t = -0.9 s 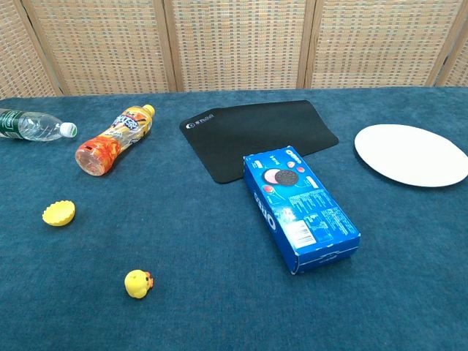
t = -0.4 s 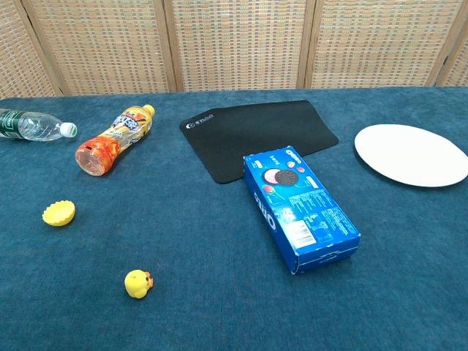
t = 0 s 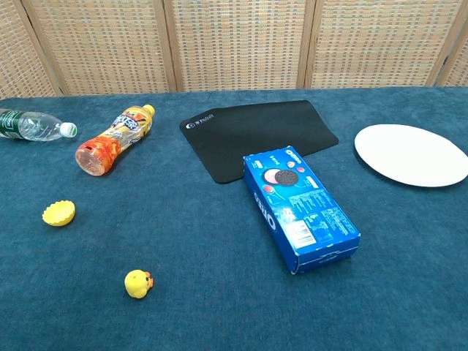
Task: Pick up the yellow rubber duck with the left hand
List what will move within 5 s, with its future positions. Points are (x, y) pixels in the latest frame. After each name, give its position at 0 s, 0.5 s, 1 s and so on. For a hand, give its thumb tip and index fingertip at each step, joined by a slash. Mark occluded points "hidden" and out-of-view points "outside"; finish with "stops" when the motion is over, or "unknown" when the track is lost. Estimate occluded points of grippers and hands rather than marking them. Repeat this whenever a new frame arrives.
yellow rubber duck: (138, 284) (138, 284) (138, 284) (138, 284) (138, 284) (138, 284) (136, 286) (132, 279) (89, 231) (53, 203) (47, 204)
left robot hand: outside outside (23, 240)/(74, 197) (89, 263)/(127, 235) (111, 289)/(148, 262) (112, 291)/(147, 265) (119, 294)/(144, 274) (120, 286)/(139, 269) (79, 239)/(95, 222) (45, 212)/(59, 196) (40, 212)/(53, 198)

